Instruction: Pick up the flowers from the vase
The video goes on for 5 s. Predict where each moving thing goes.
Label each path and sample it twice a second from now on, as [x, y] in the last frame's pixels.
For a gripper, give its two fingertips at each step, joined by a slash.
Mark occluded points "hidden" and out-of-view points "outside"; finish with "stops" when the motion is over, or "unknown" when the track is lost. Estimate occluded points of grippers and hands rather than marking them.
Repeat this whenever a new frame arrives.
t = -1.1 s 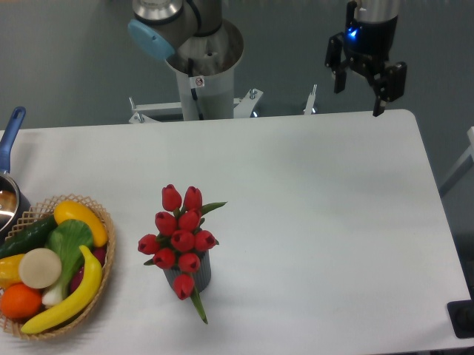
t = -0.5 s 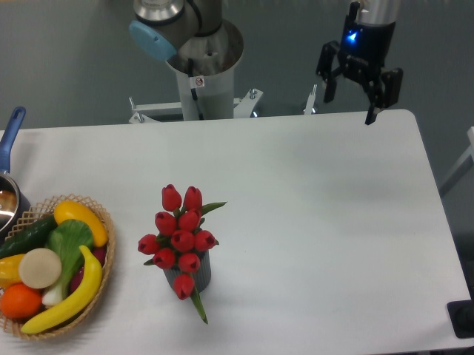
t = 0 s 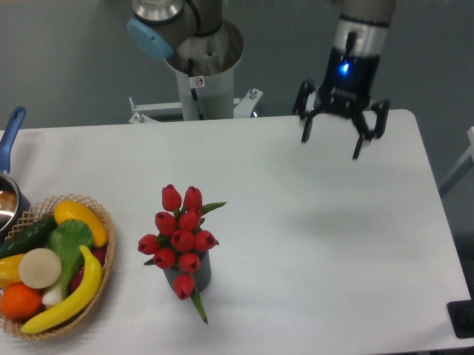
red tulip bouquet: [181, 241] [181, 241] [181, 241] [181, 241] [181, 241] [180, 241] [175, 243] [171, 240] [170, 228] [165, 211] [164, 195]
gripper: [352, 155]/[305, 141] [308, 213]/[264, 194] [264, 225]/[224, 198] [231, 233]/[195, 202] [211, 244]/[178, 210] [198, 258]/[167, 223] [189, 253]/[170, 232] [185, 248]/[170, 230] [184, 236]/[166, 218] [177, 218]/[157, 200] [172, 205]/[151, 188]

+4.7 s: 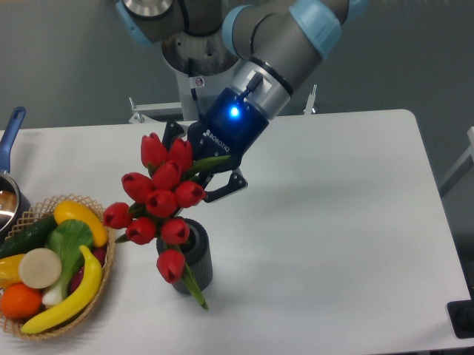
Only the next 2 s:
red tulip bouquet: [163, 205] [165, 189] [270, 181] [371, 167] [398, 163]
gripper: [175, 213]/[156, 197] [176, 202]/[154, 185] [276, 190]/[251, 176] [364, 177]/[339, 166] [390, 173]/[365, 163]

